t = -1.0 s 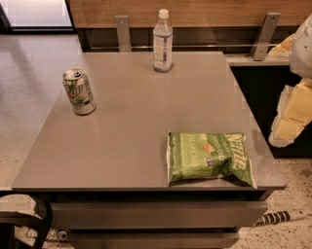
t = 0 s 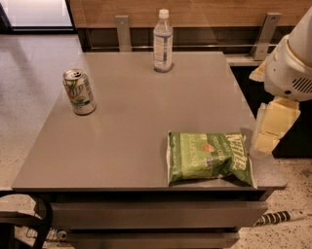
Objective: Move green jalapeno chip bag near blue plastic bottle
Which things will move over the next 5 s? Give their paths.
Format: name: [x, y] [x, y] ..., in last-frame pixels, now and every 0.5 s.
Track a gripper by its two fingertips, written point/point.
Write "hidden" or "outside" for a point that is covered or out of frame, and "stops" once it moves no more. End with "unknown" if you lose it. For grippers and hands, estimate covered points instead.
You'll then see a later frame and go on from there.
green jalapeno chip bag: [209, 157] [209, 157] [207, 157] [203, 154] [202, 150] [202, 148] [211, 130] [224, 104] [238, 78] [232, 70] [225, 70]
robot gripper with yellow fingers: [257, 155]/[250, 77] [231, 173]/[228, 102] [213, 183]/[209, 117] [206, 175]/[204, 126] [201, 164]/[204, 130] [200, 161]/[205, 129] [209, 142]/[216, 112] [223, 115]/[231, 87] [237, 88]/[247, 62] [234, 81]/[241, 58] [228, 81]/[235, 59]

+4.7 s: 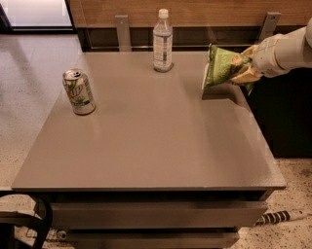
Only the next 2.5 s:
green jalapeno chip bag: [229, 69] [224, 70] [214, 71] [206, 70] stops
robot gripper with yellow fingers: [231, 80]/[238, 57] [227, 81]/[233, 60] [216, 81]/[223, 61] [206, 81]/[214, 62] stops

